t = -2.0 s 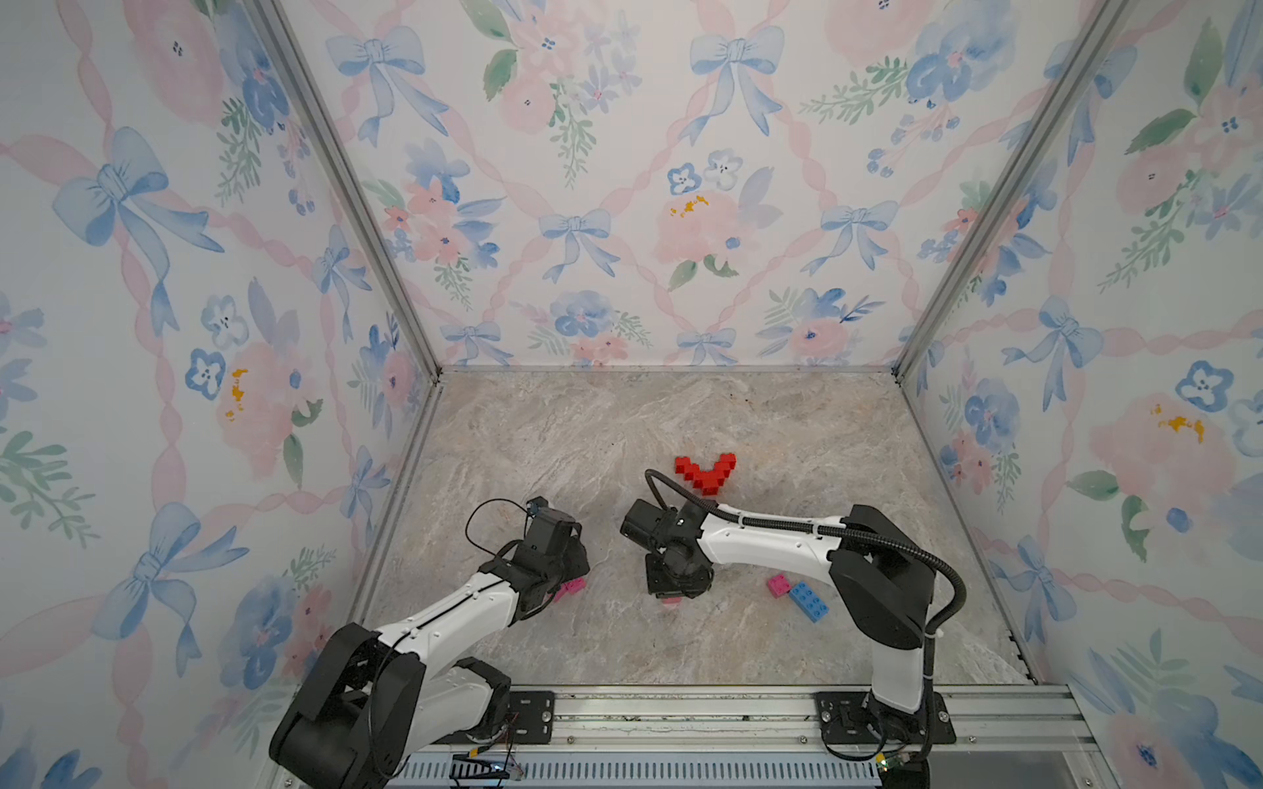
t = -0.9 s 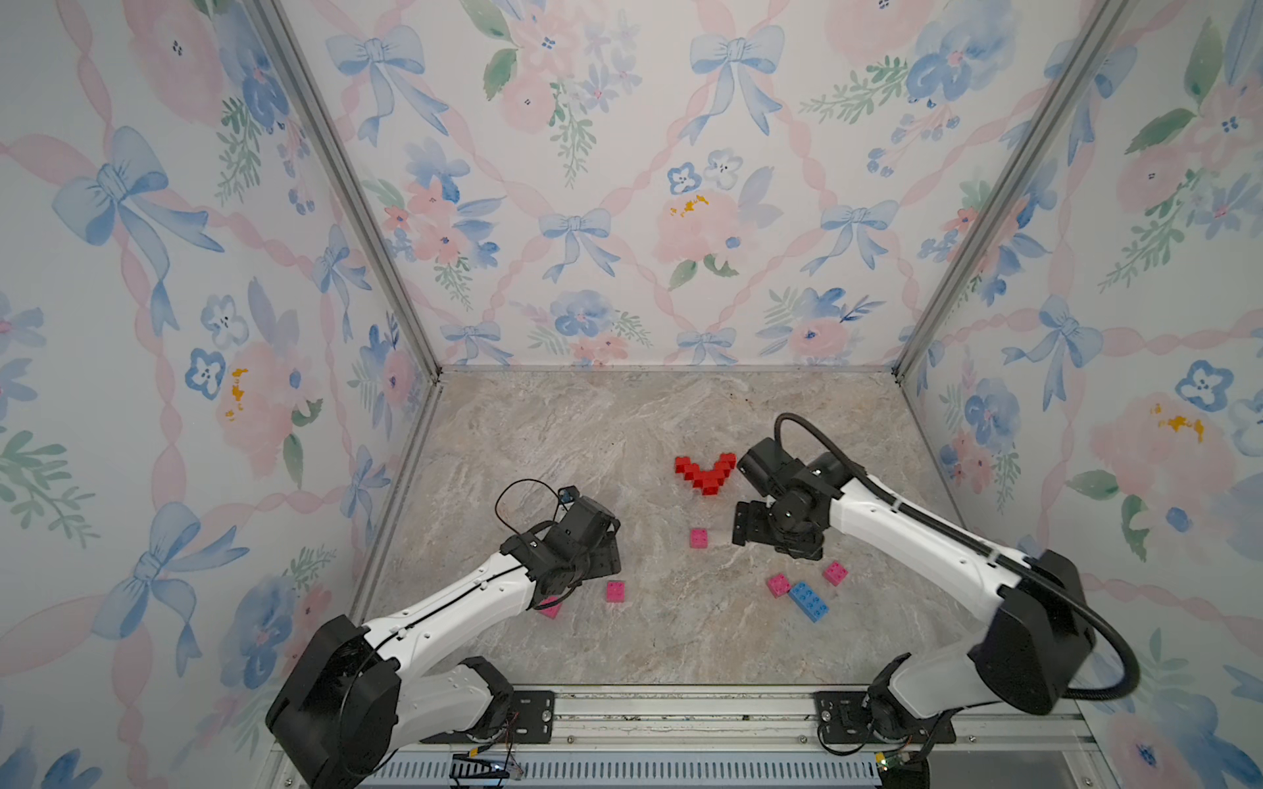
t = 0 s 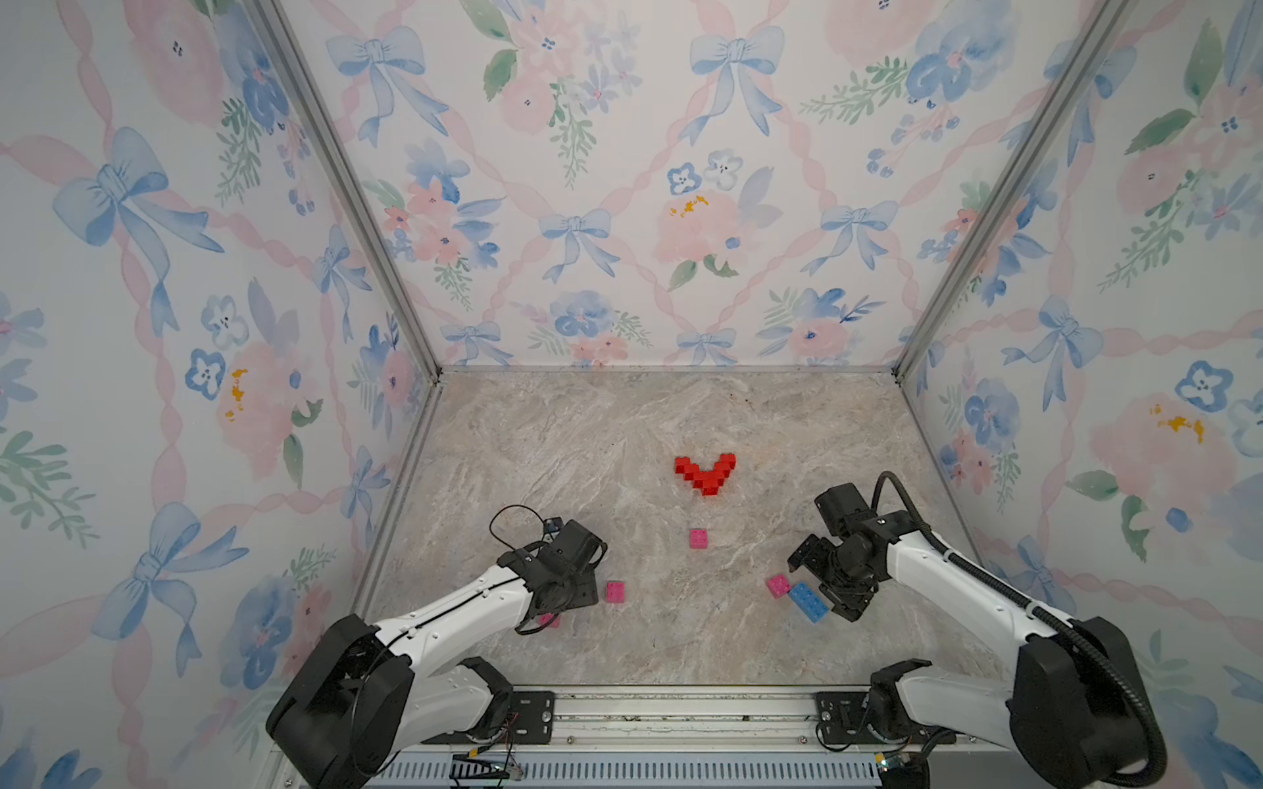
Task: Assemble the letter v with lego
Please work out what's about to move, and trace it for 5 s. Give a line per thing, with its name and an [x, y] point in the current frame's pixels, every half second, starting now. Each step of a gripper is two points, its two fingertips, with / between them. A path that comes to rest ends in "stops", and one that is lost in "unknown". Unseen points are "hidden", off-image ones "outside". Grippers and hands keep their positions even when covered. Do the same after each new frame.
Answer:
blue rectangular lego brick: [807, 600] [809, 603] [765, 542] [713, 530] [703, 533] [699, 533] stops
pink square lego brick: [778, 586] [776, 586] [776, 586] [776, 586] [776, 586] [776, 586] [776, 586] [776, 586] [776, 586] [776, 586] [749, 578]
robot's left gripper: [553, 594]/[588, 587] [583, 596]/[614, 588] [581, 558]/[612, 548] [559, 539]/[591, 528] [559, 540]/[591, 530] [559, 540]/[591, 530] [559, 540]/[590, 531] [559, 541]/[590, 531] [559, 540]/[591, 531] [563, 530]/[594, 522] [564, 530]/[596, 522]
robot's right gripper: [795, 571]/[833, 607] [794, 590]/[826, 620] [772, 544]/[805, 560] [686, 530]/[717, 530] [685, 534]/[715, 533] [682, 535]/[713, 536] [675, 539]/[706, 539] [679, 527]/[712, 526] [746, 563]/[784, 559] [760, 597]/[788, 592] [723, 575]/[738, 572]

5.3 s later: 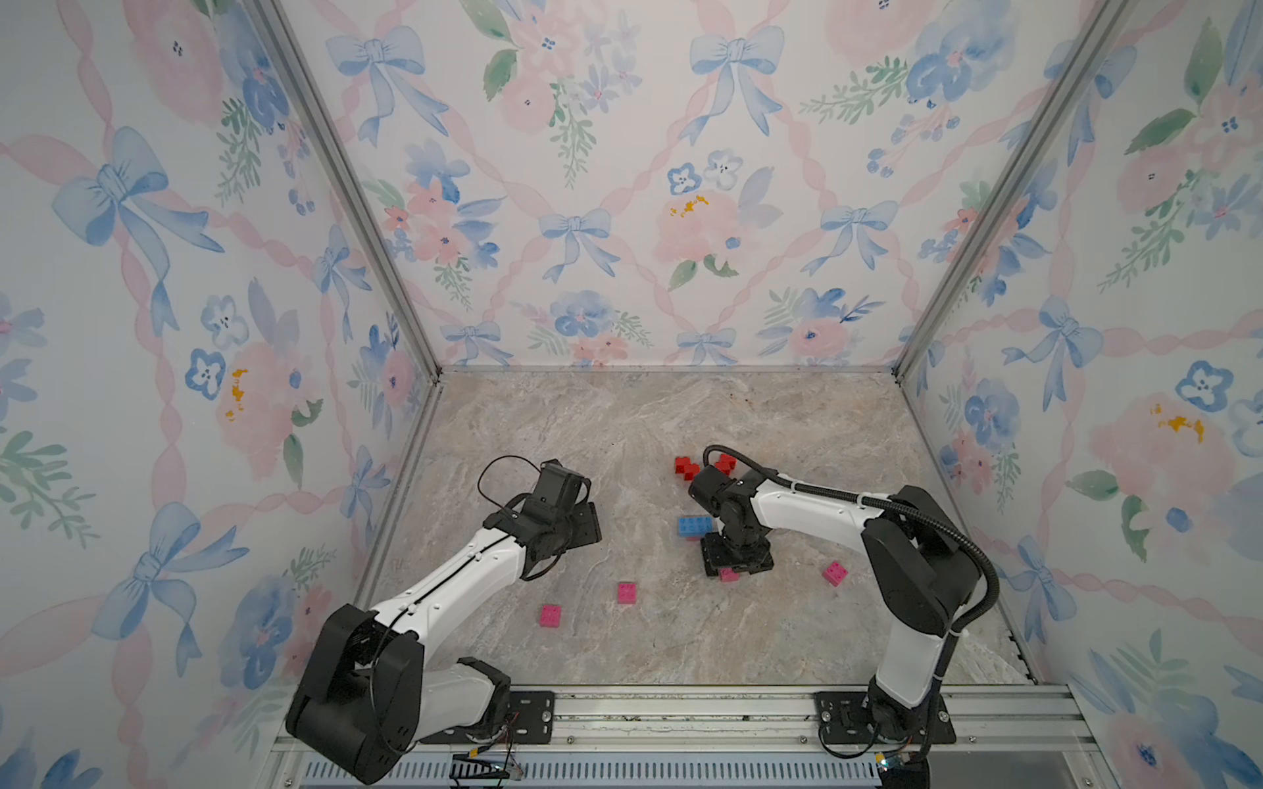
pink square lego brick: [835, 572] [834, 572] [829, 571] [824, 570] [768, 557] [756, 564] [752, 570] [743, 574] stops
robot's right gripper: [713, 574]/[749, 571] [830, 550]/[867, 574] [824, 563]/[850, 580] [827, 573]/[842, 581] [754, 555]/[769, 556] [744, 574]/[760, 575] [744, 571]/[759, 570] [735, 578]/[751, 579] [733, 577]/[749, 577] [727, 575]/[755, 575] [731, 568]/[747, 567]

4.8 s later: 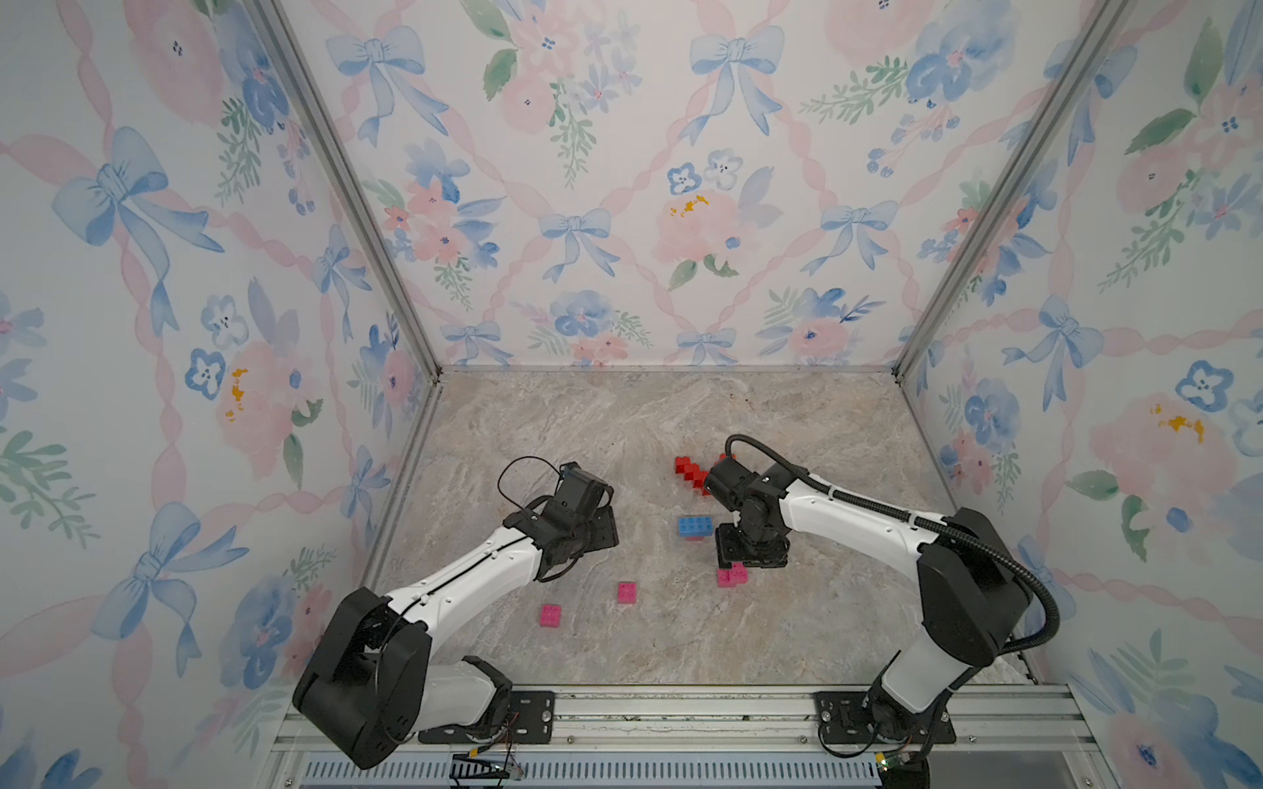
robot's left gripper: [581, 533]/[613, 526] [581, 534]/[614, 527] [575, 531]/[607, 525] [574, 530]/[606, 523] [564, 549]/[598, 543] [529, 615]/[576, 603] [539, 619]/[569, 613] [546, 617]/[568, 613] [577, 593]/[595, 591] [608, 590]/[626, 589] [608, 592]/[625, 592]
robot's right gripper: [725, 566]/[759, 565] [730, 570]/[742, 569] [722, 558]/[735, 557] [731, 568]/[733, 568] [724, 550]/[745, 548] [739, 544]/[769, 545] [746, 547]/[774, 548] [748, 550]/[774, 551] [756, 543]/[781, 545] stops

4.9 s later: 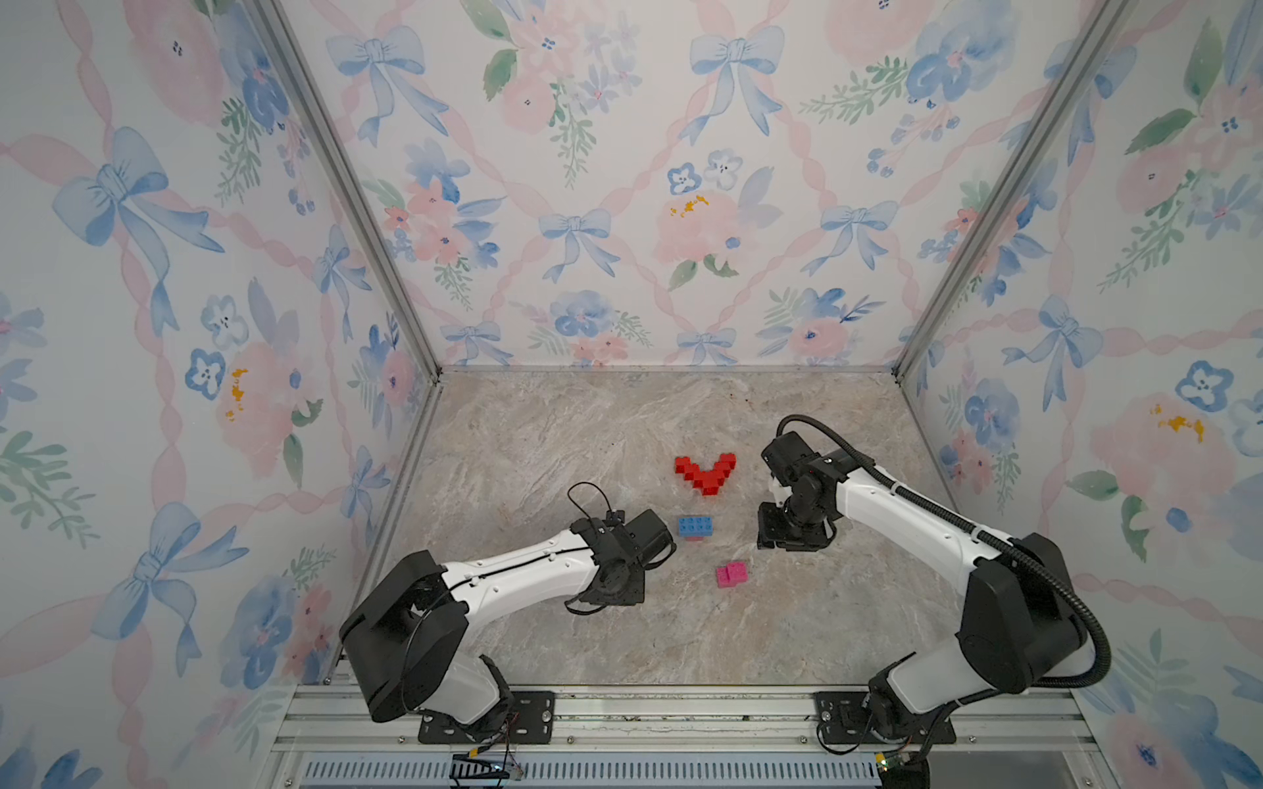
robot's left gripper: [608, 592]/[625, 592] [608, 591]/[625, 592] [606, 588]/[623, 591] [599, 589]/[616, 591] [611, 589]/[628, 592] [639, 579]/[683, 584] [627, 520]/[661, 513] [658, 522]/[680, 517] [673, 533]/[691, 525] stops
robot's right gripper: [761, 545]/[786, 547] [761, 545]/[787, 547] [762, 547]/[788, 549] [762, 547]/[788, 549] [760, 547]/[788, 548] [735, 527]/[769, 524] [745, 532]/[767, 531] [740, 547]/[740, 547] [737, 562]/[738, 561] [751, 551]/[773, 547] [740, 568]/[767, 557]

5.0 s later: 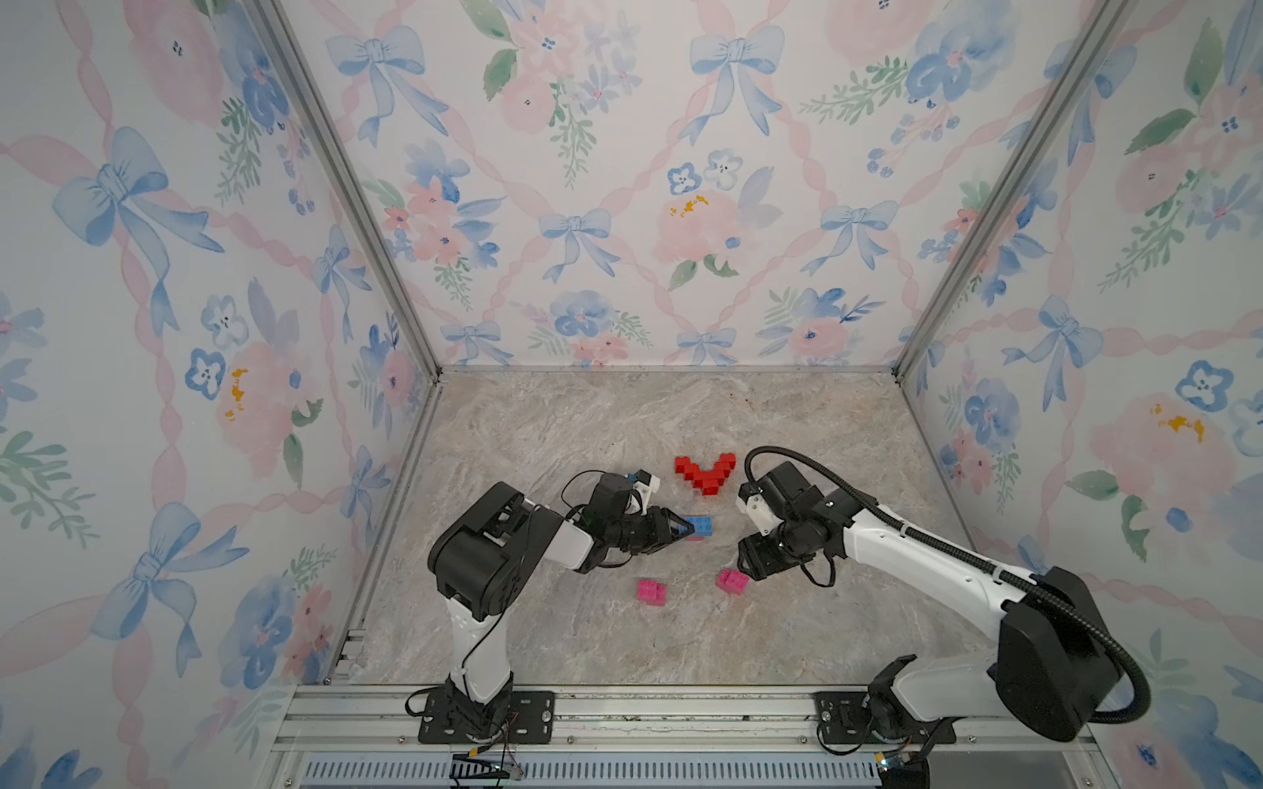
pink square lego brick: [726, 580] [726, 580] hidden hidden hidden hidden [722, 529] [721, 518] hidden hidden hidden
robot's right gripper: [740, 568]/[767, 557] [730, 589]/[752, 573] [723, 588]/[740, 575] [724, 587]/[736, 577] [725, 578]/[735, 567] [731, 547]/[738, 534] [727, 534]/[732, 521] [720, 515]/[725, 502] stops

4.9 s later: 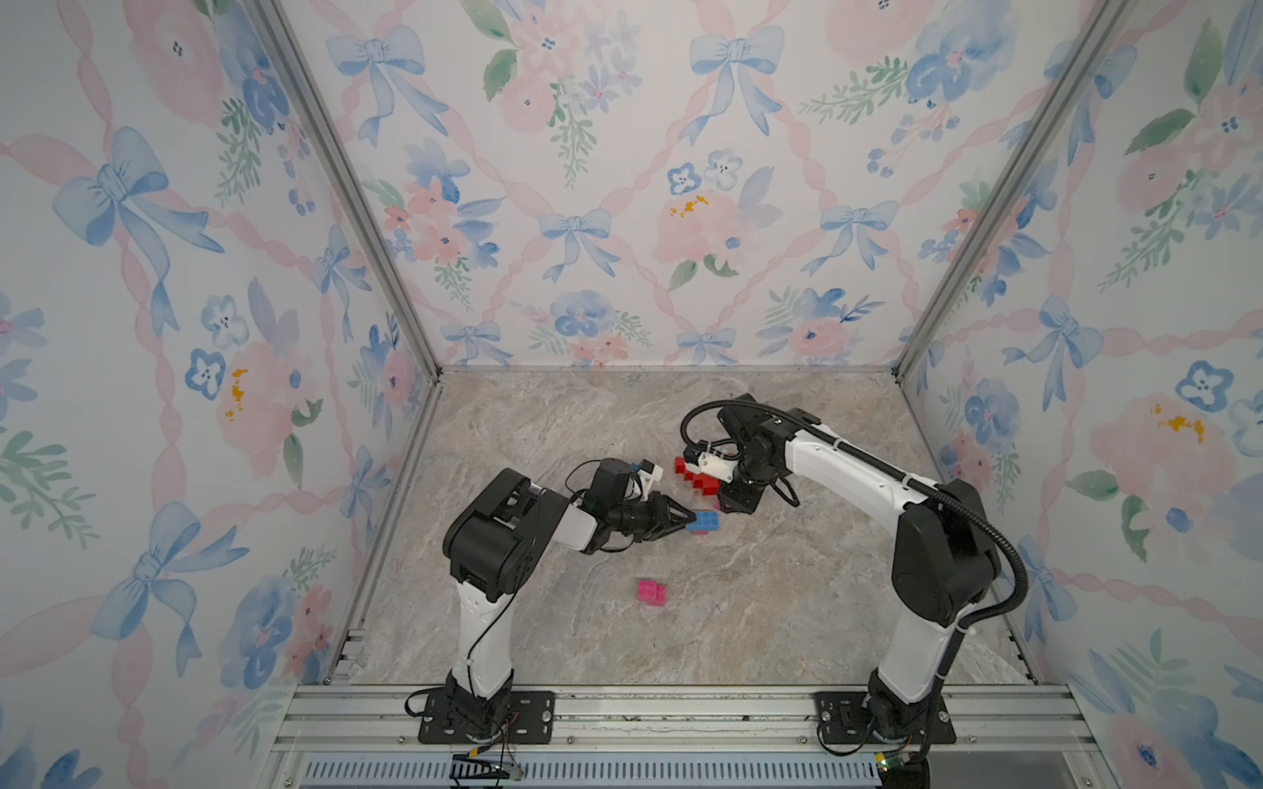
robot's right gripper: [725, 508]/[731, 495] [724, 513]/[730, 499] [723, 523]/[724, 509] [721, 526]/[719, 512] [717, 525]/[715, 511] [717, 527]/[715, 513] [715, 533]/[714, 507] [732, 477]/[767, 457] [717, 492]/[745, 504] [702, 517]/[722, 528] [697, 518]/[713, 527]

